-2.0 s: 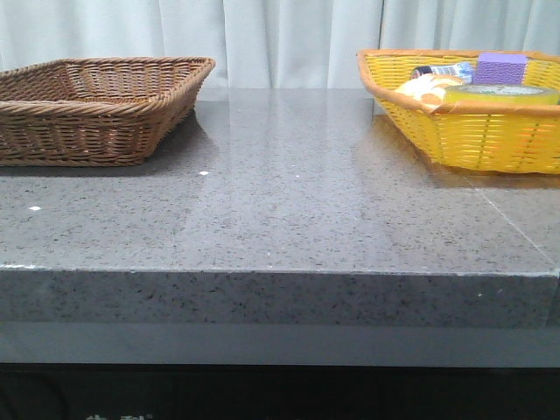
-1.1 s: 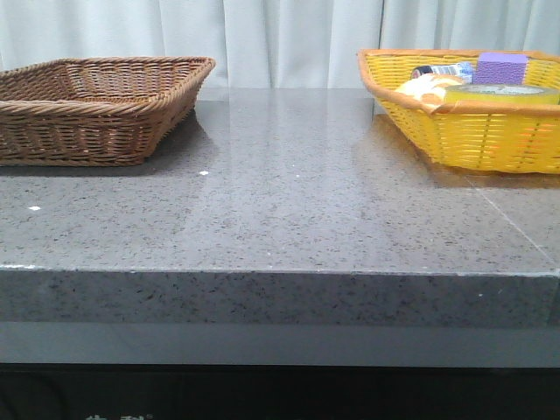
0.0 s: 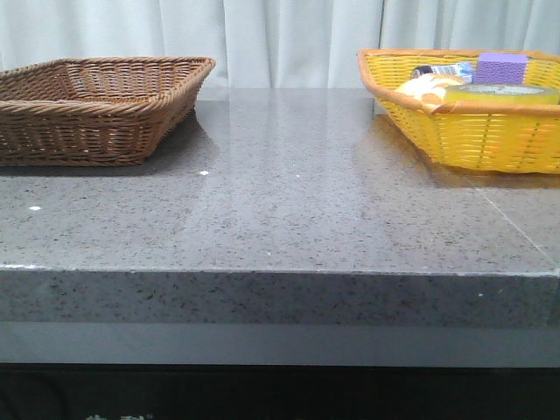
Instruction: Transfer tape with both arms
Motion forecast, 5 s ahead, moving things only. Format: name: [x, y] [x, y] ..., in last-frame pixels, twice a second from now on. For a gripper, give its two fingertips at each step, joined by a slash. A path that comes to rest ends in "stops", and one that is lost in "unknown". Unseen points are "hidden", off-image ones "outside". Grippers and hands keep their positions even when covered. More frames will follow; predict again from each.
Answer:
yellow tape roll: [502, 115] [502, 115] [502, 115] [502, 115] [502, 115] [502, 114] [501, 114] hidden [275, 59] [272, 116] [274, 146]
robot's right gripper: outside outside outside outside [539, 33]/outside [502, 106]/[550, 109] [516, 76]/[536, 78] outside outside [296, 104]/[314, 102] [286, 103]/[319, 100]

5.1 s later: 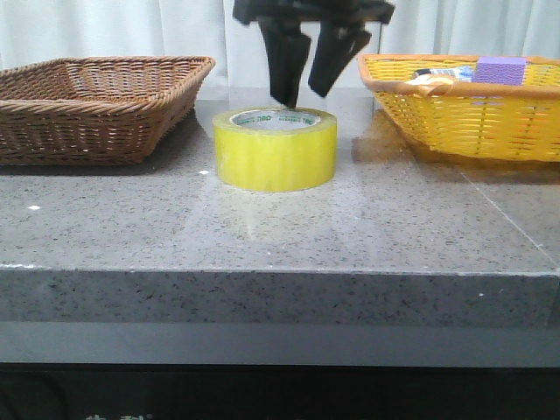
yellow tape roll: [275, 150] [275, 150] [275, 150] [275, 150] [275, 150] [275, 150] [275, 150] [275, 150] [275, 150] [274, 135] [253, 68]
robot's left gripper: outside outside outside outside outside outside [242, 65]/[247, 92] [268, 119]/[274, 145] [269, 157]/[273, 183] [271, 166]/[273, 175] [287, 65]/[294, 73]
robot's right gripper: [284, 89]/[318, 87] outside outside outside stops

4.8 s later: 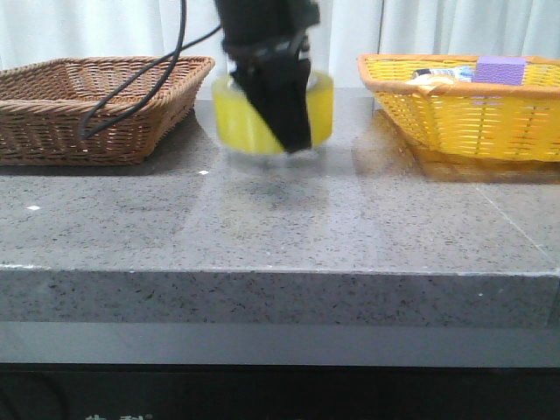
yellow tape roll: [273, 113] [223, 2] [163, 42] [102, 82] [82, 102] stops
robot's left gripper: [282, 126]/[287, 134] [239, 8]/[252, 14] [116, 18]/[131, 20] [91, 82]/[107, 84] [93, 81]/[129, 84] outside outside outside outside stops

